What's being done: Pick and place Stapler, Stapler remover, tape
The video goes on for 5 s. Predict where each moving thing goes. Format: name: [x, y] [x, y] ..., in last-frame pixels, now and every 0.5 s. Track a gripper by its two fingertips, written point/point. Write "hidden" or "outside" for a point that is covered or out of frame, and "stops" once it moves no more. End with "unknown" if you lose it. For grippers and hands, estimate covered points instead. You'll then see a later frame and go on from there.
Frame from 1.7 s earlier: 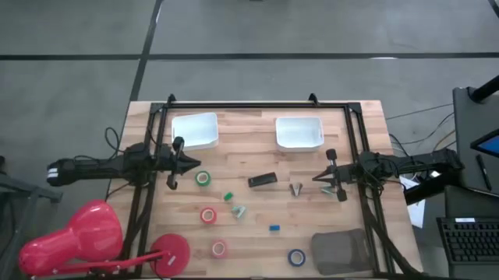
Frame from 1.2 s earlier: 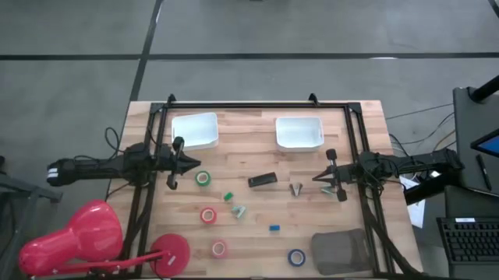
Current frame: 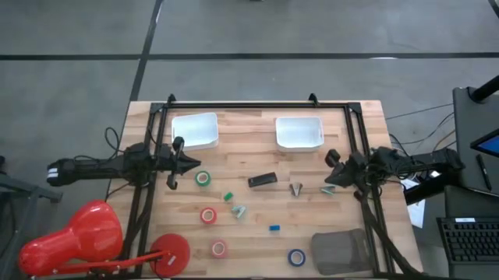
robot's right gripper: [324, 181]/[324, 181] [309, 196]/[309, 196] [292, 222]/[290, 216] [293, 240]/[291, 230] [292, 251]/[292, 241] [296, 256]/[296, 247] [296, 252]/[296, 247] [292, 246]/[292, 244] [295, 239]/[295, 236] [304, 237]/[305, 234] [320, 249]/[320, 246]

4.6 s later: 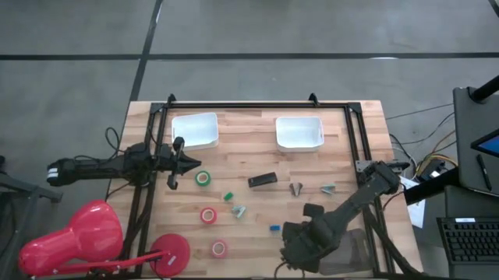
robot's right gripper: [308, 240]/[308, 237] [322, 250]/[323, 247] [336, 243]/[337, 241] [335, 243]/[336, 241] [331, 246]/[332, 244] [331, 247]/[332, 245] [330, 250]/[334, 243] [317, 245]/[320, 239] [300, 227]/[302, 222] [319, 202]/[321, 198] [329, 199]/[332, 195]

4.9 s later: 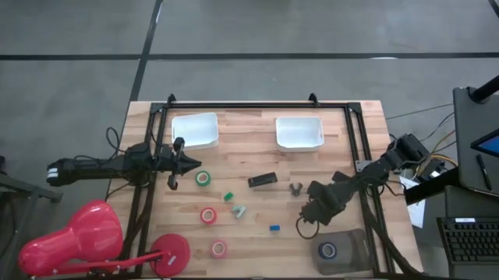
robot's right gripper: [330, 198]/[332, 195] [332, 195]/[336, 190] [330, 196]/[332, 193] [330, 194]/[331, 193] [324, 194]/[324, 194] [305, 181]/[305, 181] [300, 153]/[301, 153] [304, 141]/[304, 141] [304, 136]/[304, 136] [307, 138]/[307, 138] [304, 136]/[306, 134]

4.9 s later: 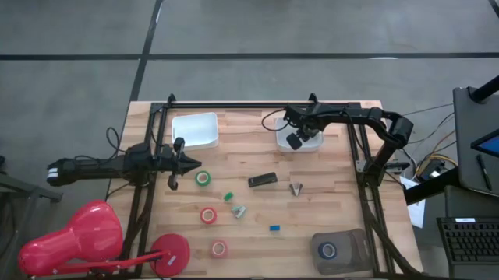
robot's right gripper: [304, 136]/[306, 135] [298, 142]/[302, 139] [295, 167]/[298, 164] [300, 181]/[304, 178] [301, 187]/[304, 185] [303, 188]/[306, 186] [300, 187]/[303, 185] [301, 186]/[302, 185] [292, 179]/[292, 179] [291, 148]/[291, 148] [301, 131]/[301, 131]

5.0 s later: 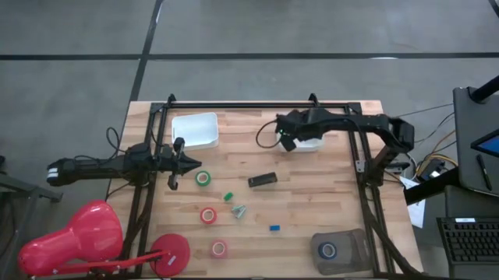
robot's right gripper: [301, 131]/[301, 131] [302, 133]/[302, 133] [301, 136]/[301, 136] [302, 138]/[302, 138] [298, 136]/[301, 135] [283, 140]/[286, 137] [246, 176]/[247, 172] [237, 206]/[236, 202] [238, 215]/[237, 211] stops

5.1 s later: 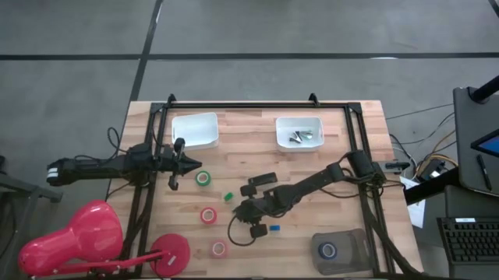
robot's right gripper: [241, 215]/[240, 212] [241, 215]/[241, 215] [244, 208]/[244, 208] [254, 191]/[254, 191] [275, 160]/[275, 160] [281, 143]/[281, 143] [289, 140]/[289, 140] [292, 141]/[292, 141] [291, 141]/[291, 141] [287, 142]/[290, 139] [281, 158]/[281, 158]

